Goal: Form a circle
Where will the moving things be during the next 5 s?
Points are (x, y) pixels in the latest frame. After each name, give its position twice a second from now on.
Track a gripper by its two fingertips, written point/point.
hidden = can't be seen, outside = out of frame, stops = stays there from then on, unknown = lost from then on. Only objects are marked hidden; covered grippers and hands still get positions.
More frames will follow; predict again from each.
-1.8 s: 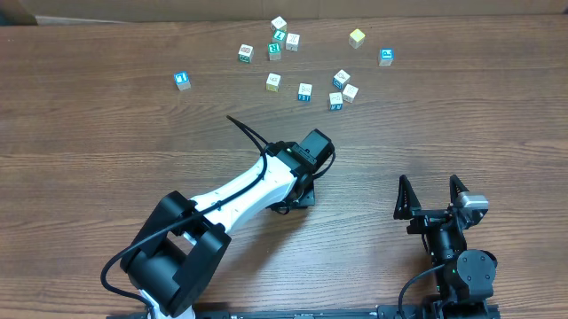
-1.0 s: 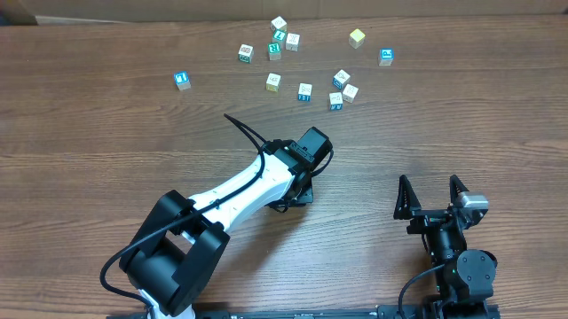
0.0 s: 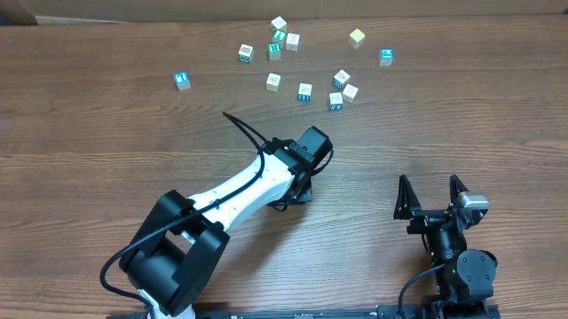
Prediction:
robot's left gripper: (279, 197)/(292, 196) (280, 197)/(291, 196) (279, 196)/(290, 195) (275, 196)/(294, 195) (282, 197)/(299, 197) (280, 170)/(303, 168) (273, 192)/(298, 192) (276, 196)/(297, 195) stops

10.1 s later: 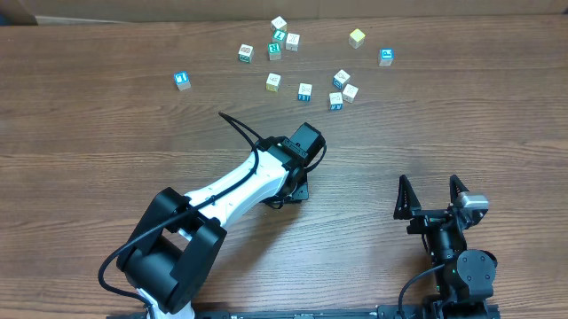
robot's left gripper: (278, 197)/(289, 196) (279, 197)/(289, 196) (279, 197)/(289, 196) (274, 197)/(293, 196) (271, 199)/(294, 197) (279, 167)/(305, 166) (219, 146)/(245, 137) (165, 147)/(192, 131) (139, 154)/(175, 130) stops

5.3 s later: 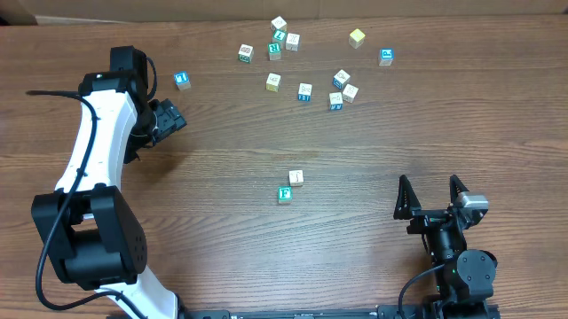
robot's right gripper: (405, 178)/(450, 176) (405, 178)/(450, 176) (405, 178)/(450, 176) (397, 183)/(439, 179) (420, 167)/(472, 155) (401, 114)/(450, 92) (420, 29)/(462, 33) (410, 53)/(414, 55) (382, 66)/(382, 66) (341, 66)/(357, 68) (328, 76)/(353, 79)

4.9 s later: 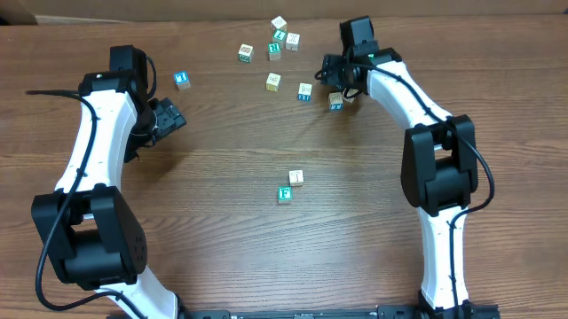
white block with blue side: hidden hidden (342, 81) hidden hidden hidden hidden hidden hidden hidden (360, 137)
robot's right gripper: (327, 72)/(352, 75) (332, 77)/(353, 79) (331, 72)/(353, 75) (330, 67)/(354, 70) (331, 79)/(357, 81) (320, 77)/(345, 76) (326, 76)/(346, 75) (332, 78)/(344, 78) (337, 77)/(344, 77) (358, 58)/(366, 58) (361, 136)/(369, 137)

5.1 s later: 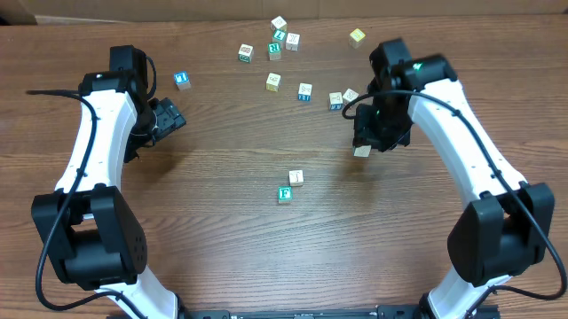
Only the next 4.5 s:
white block with blue side: (361, 150) (357, 164) (356, 165) (354, 167) stops
robot's right gripper: (360, 143)/(368, 144) (356, 159)/(363, 161) (355, 159)/(362, 161) (353, 160)/(368, 165) (344, 158)/(377, 168) (348, 161)/(369, 167) stops

